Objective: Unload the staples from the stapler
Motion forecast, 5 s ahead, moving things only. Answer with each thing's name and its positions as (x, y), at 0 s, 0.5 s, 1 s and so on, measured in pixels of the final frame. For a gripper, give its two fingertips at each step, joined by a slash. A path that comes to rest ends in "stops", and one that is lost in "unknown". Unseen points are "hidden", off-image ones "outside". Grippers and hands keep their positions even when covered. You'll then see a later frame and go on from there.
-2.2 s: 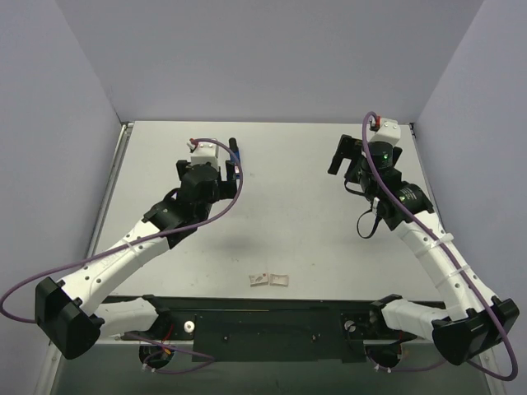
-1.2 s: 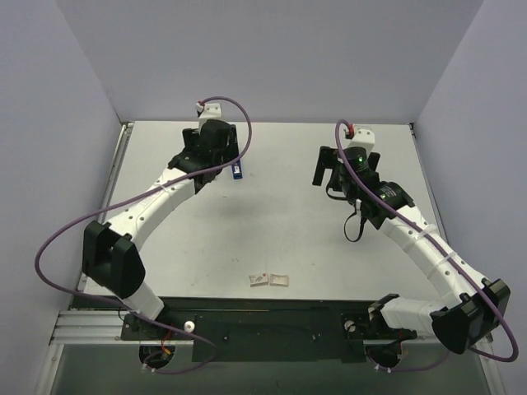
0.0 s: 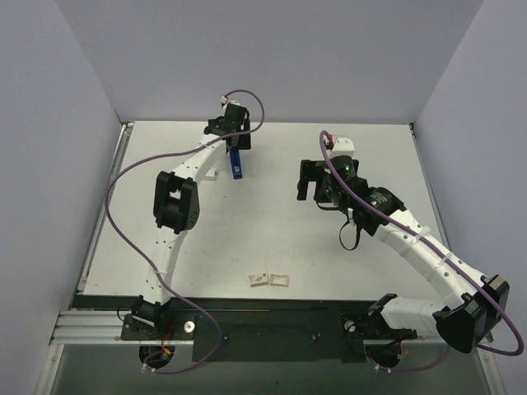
blue stapler: (236, 160) (236, 160) (236, 160) (236, 160) (236, 160) (236, 160) (235, 162) (233, 160) (245, 187) (260, 223) (260, 245)
robot's left gripper: (218, 147)/(241, 147) (221, 148)/(242, 147) (222, 146)/(240, 145) (222, 146)/(238, 145) (222, 145)/(237, 143) (228, 148)/(236, 147) (228, 149)/(236, 148) (228, 144)/(236, 145) (253, 162)/(259, 165) (270, 204)/(271, 211) (273, 230)/(272, 238)
robot's right gripper: (298, 186)/(331, 185) (296, 188)/(328, 186) (293, 190)/(325, 188) (293, 190)/(324, 188) (292, 191)/(323, 189) (292, 191)/(322, 189) (291, 192)/(321, 189) (296, 195)/(326, 193) (308, 209)/(336, 203) (301, 223)/(320, 207) (287, 240)/(295, 219)

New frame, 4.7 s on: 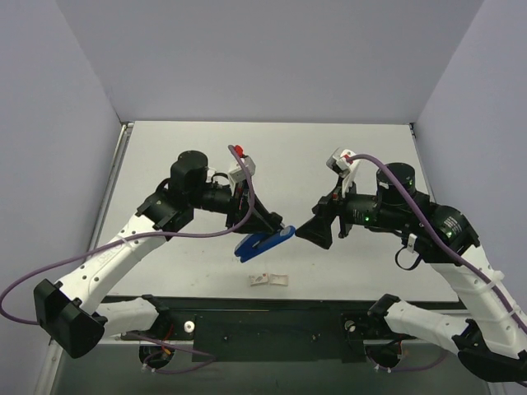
blue stapler: (263, 240) (259, 248) (258, 250) (258, 252) (258, 252) (259, 252) (261, 252) (263, 242) (265, 226) (269, 214) (270, 208)
robot's left gripper: (273, 221)/(273, 229) (271, 231)/(270, 239) (271, 233)/(269, 241) (271, 234)/(269, 242) (270, 234)/(268, 243) (271, 235)/(269, 243) (271, 231)/(270, 240) (271, 220)/(271, 228) (269, 202)/(273, 209) (272, 188)/(277, 194) (274, 181)/(279, 187)
robot's right gripper: (296, 231)/(311, 210) (284, 244)/(292, 223) (278, 247)/(282, 230) (276, 248)/(279, 235) (272, 245)/(274, 234) (276, 250)/(276, 246) (282, 254)/(283, 250) (295, 239)/(305, 223) (296, 193)/(298, 192) (285, 182)/(287, 182) (282, 186)/(284, 186)

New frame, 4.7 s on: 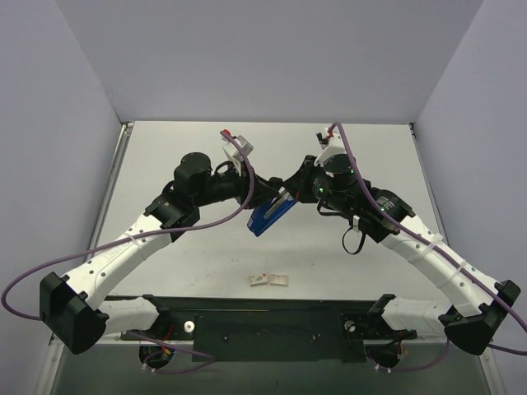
blue stapler: (271, 210) (269, 206) (267, 203) (264, 199) (260, 195) (255, 193) (253, 192) (255, 188) (249, 185) (242, 189) (239, 199)
robot's left gripper: (273, 186)/(278, 191) (274, 178)/(279, 184) (269, 172)/(276, 177) (264, 154)/(271, 159) (267, 152)/(273, 155) (264, 149)/(271, 151) (263, 149)/(270, 152) (256, 146)/(264, 148) (241, 146)/(249, 149) (228, 151)/(236, 151) (222, 163)/(229, 162)
robot's right gripper: (284, 183)/(286, 183) (281, 189)/(283, 189) (281, 200)/(286, 201) (270, 210)/(275, 211) (263, 209)/(267, 209) (255, 203)/(259, 204) (253, 201)/(256, 203) (261, 189)/(265, 190) (289, 194)/(294, 195) (276, 225)/(281, 226) (268, 227)/(273, 227)

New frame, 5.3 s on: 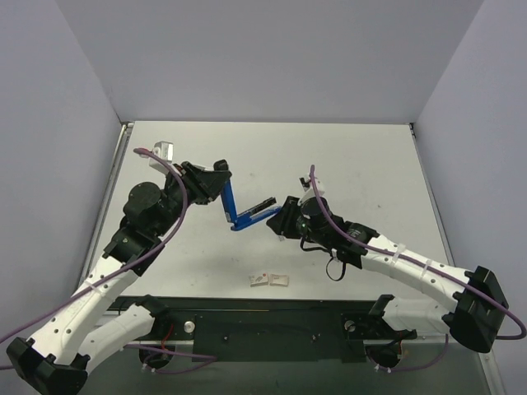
blue stapler: (240, 205) (244, 215) (248, 228) (250, 239) (251, 241) (256, 241) (266, 237) (262, 206) (251, 187) stops
robot's left gripper: (223, 172)/(229, 171) (236, 192)/(241, 192) (248, 205)/(251, 209) (252, 218)/(253, 225) (256, 221)/(256, 230) (262, 225)/(260, 235) (268, 217)/(269, 225) (261, 186)/(268, 191) (249, 172)/(258, 174) (247, 172)/(255, 173) (245, 177)/(253, 177)
robot's right gripper: (268, 221)/(274, 222) (264, 209)/(271, 208) (275, 224)/(279, 220) (273, 240)/(274, 239) (257, 240)/(257, 238) (258, 244)/(258, 242) (276, 230)/(277, 228) (305, 213)/(308, 212) (305, 220)/(317, 219) (304, 224)/(319, 223) (305, 227)/(319, 226)

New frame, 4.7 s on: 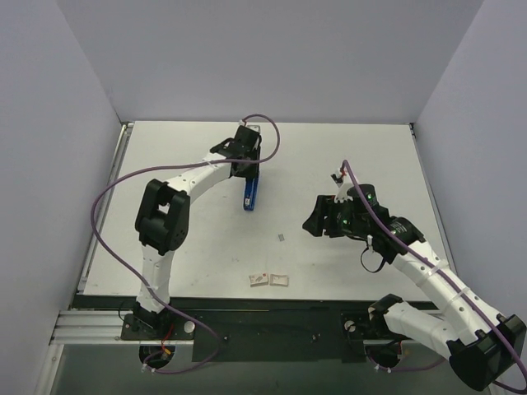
white stapler: hidden hidden hidden (203, 173) (203, 173) (203, 173) (203, 173) (202, 174) (201, 175) (204, 177) (224, 184)
robot's left gripper: (247, 174)/(255, 175) (246, 178)/(255, 179) (240, 168)/(262, 170) (205, 158)/(225, 150) (189, 174)/(205, 160) (187, 183)/(200, 168) (188, 188)/(199, 172) (189, 186)/(200, 170) (191, 180)/(196, 172) (192, 184)/(198, 178) (213, 184)/(219, 179)
robot's right gripper: (304, 225)/(319, 224) (305, 228)/(319, 227) (305, 229)/(320, 228) (304, 230)/(318, 229) (302, 232)/(317, 230) (301, 233)/(316, 231) (301, 234)/(316, 232) (299, 234)/(314, 232) (298, 233)/(311, 231) (296, 235)/(309, 233) (294, 231)/(307, 228)

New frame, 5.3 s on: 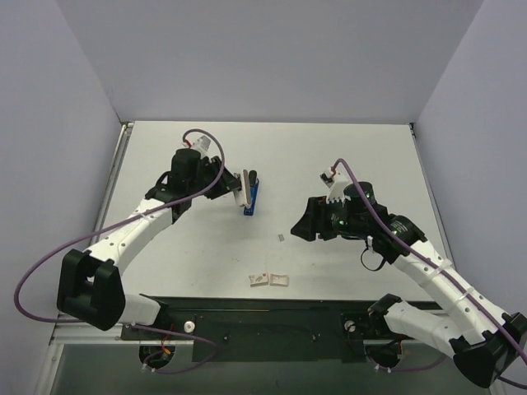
white stapler: (243, 188) (259, 208) (267, 219) (268, 221) (269, 222) (270, 223) (281, 225) (291, 230) (295, 236) (290, 237) (286, 237)
robot's left gripper: (234, 187)/(241, 184) (255, 204)/(262, 205) (261, 212)/(268, 213) (263, 213)/(271, 215) (264, 215)/(272, 216) (265, 215)/(273, 216) (259, 212)/(271, 218) (258, 213)/(274, 224) (271, 212)/(281, 225) (278, 215)/(282, 228) (280, 217)/(279, 228)
robot's right gripper: (292, 231)/(305, 227) (287, 222)/(300, 221) (277, 209)/(290, 211) (274, 206)/(286, 209) (271, 207)/(280, 210) (275, 206)/(280, 208) (287, 209)/(293, 210) (298, 213)/(304, 213) (299, 224)/(303, 222) (296, 221)/(298, 217) (291, 222)/(292, 217)

